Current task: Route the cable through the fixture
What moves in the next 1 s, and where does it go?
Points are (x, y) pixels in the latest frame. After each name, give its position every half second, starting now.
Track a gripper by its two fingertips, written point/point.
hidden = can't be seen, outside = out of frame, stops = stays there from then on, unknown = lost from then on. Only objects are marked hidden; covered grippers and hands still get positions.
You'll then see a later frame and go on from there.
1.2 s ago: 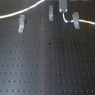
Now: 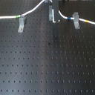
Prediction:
white cable with colored bands: (46, 1) (47, 5) (48, 8)
robot gripper: (47, 2)/(47, 0) (47, 8)/(47, 5) (46, 10)/(46, 8)

